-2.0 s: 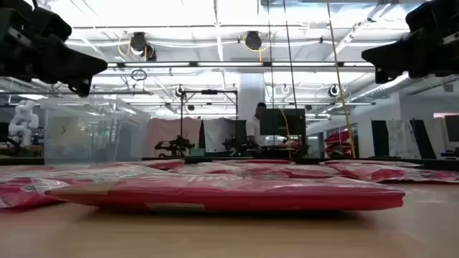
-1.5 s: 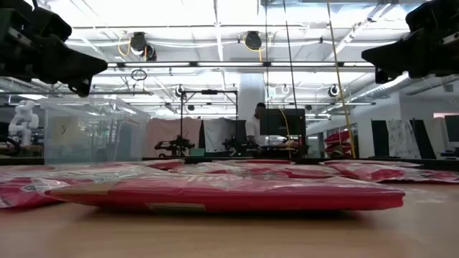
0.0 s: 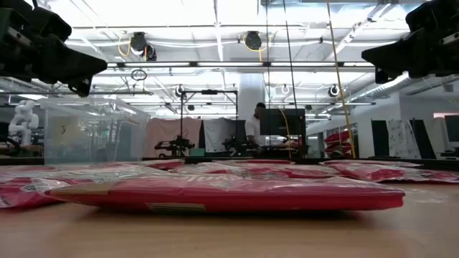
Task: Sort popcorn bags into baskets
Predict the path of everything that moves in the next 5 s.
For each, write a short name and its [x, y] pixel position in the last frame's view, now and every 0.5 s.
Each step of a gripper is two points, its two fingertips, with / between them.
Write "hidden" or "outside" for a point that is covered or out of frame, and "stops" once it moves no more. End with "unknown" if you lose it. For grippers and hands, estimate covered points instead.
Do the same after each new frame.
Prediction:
robot's left gripper: [105, 65]/[103, 63] [106, 65]/[103, 63] [105, 65]/[103, 63] [105, 65]/[103, 63] [108, 31]/[106, 28] outside outside [69, 20]/[71, 18] outside/[0, 51] outside outside
robot's right gripper: [364, 56]/[364, 56] [364, 56]/[364, 56] [364, 56]/[364, 56] [364, 56]/[364, 56] [364, 56]/[364, 56] [364, 56]/[364, 56] [364, 56]/[364, 56] [364, 56]/[364, 56] [364, 45]/[364, 45] stops

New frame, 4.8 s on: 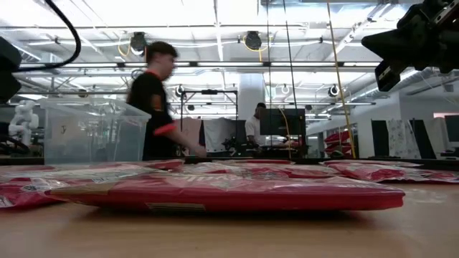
red popcorn bag: [66, 169] [66, 169] [65, 169] [62, 167] [66, 158] [87, 142] [126, 126] [141, 117] [151, 109] [161, 98] [211, 69]
robot's left gripper: outside outside outside outside outside [33, 123]/[33, 123] [88, 84]/[88, 84] [118, 69]/[118, 69] [139, 56]/[139, 56] [168, 43]/[168, 42] [172, 11]/outside
robot's right gripper: [364, 43]/[364, 43] [364, 43]/[364, 43] [362, 44]/[362, 44] [338, 29]/[338, 29] [248, 29]/[248, 29] [185, 30]/[188, 42] [172, 37]/[182, 68] [170, 48]/[177, 65] [180, 83]/[186, 88] [183, 85]/[184, 85] [223, 49]/[223, 50]

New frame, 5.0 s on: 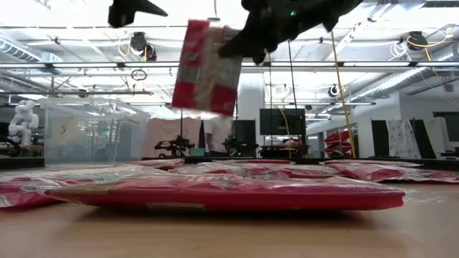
red popcorn bag: [208, 69] [257, 68] [284, 88] [283, 85] [278, 79] [263, 71] [219, 54] [176, 56] [143, 73] [123, 93] [124, 116]
robot's left gripper: [170, 15]/outside [221, 0]/outside [260, 35]/[272, 10] [266, 48]/[276, 34] [266, 56]/[277, 40] [260, 49]/[261, 48] [211, 30]/[211, 29] [166, 34]/[166, 34] [135, 48]/[135, 48] [128, 79]/[128, 79] [130, 99]/[129, 99]
robot's right gripper: [221, 53]/[221, 53] [265, 53]/[265, 53] [287, 69]/[287, 69] [287, 61]/[287, 62] [283, 58]/[283, 59] [274, 56]/[273, 57] [269, 47]/[270, 55] [267, 43]/[273, 56] [259, 17]/[267, 37] [258, 12]/[266, 33] [259, 12]/[265, 32]

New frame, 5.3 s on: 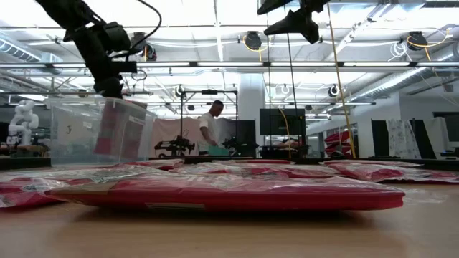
red popcorn bag: [120, 130] [114, 133] [112, 133] [108, 133] [103, 134] [101, 145] [99, 158] stops
robot's left gripper: [126, 111]/[126, 111] [114, 111]/[113, 114] [110, 100]/[110, 100] [101, 105]/[101, 105] [103, 90]/[99, 92] [112, 100]/[113, 98] [114, 109]/[114, 108] [130, 60]/[131, 59] [132, 41]/[133, 40] [139, 31]/[140, 29] [150, 21]/[150, 19]
robot's right gripper: [259, 15]/[265, 33] [259, 31]/[266, 44] [259, 33]/[266, 46] [259, 33]/[266, 46] [259, 33]/[266, 46] [260, 33]/[266, 46] [259, 31]/[266, 46] [286, 68]/[299, 80] [340, 80]/[362, 89] [347, 83]/[379, 103] [294, 121]/[322, 142]

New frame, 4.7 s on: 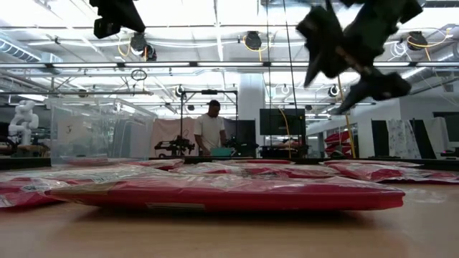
red popcorn bag: [288, 171] [287, 172] [285, 170] [262, 136] [250, 95] [262, 44] [248, 30] [243, 29] [239, 29] [227, 16] hidden
robot's left gripper: [144, 32]/[145, 30] [161, 2]/outside [176, 4]/[176, 1] [191, 31]/[192, 28] [195, 37]/[198, 29] [205, 18]/outside [208, 26]/outside [233, 32]/[236, 10] [236, 23]/[236, 20] [217, 7]/[217, 5] outside
robot's right gripper: [307, 90]/[337, 114] [291, 148]/[316, 164] [297, 174]/[313, 183] [273, 156]/[273, 157] [272, 99]/[272, 99] [283, 45]/[283, 45] [269, 33]/[269, 34] [265, 32]/[265, 33] [266, 31]/[268, 37] [284, 11]/[288, 23] outside/[280, 1]

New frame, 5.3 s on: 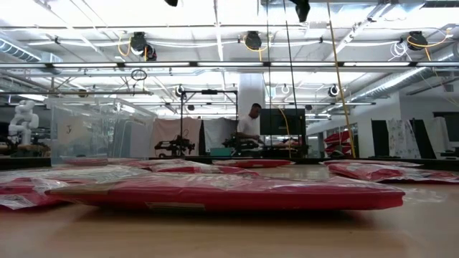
red popcorn bag: hidden hidden hidden hidden hidden hidden hidden hidden [245, 2] [243, 11] [235, 11]
robot's left gripper: outside outside outside outside outside outside outside outside [226, 16]/outside [235, 13]/outside [224, 11]/[224, 9]
robot's right gripper: outside outside outside outside outside outside outside outside [254, 2]/[254, 4] [255, 10]/[255, 12] [258, 10]/[257, 19]

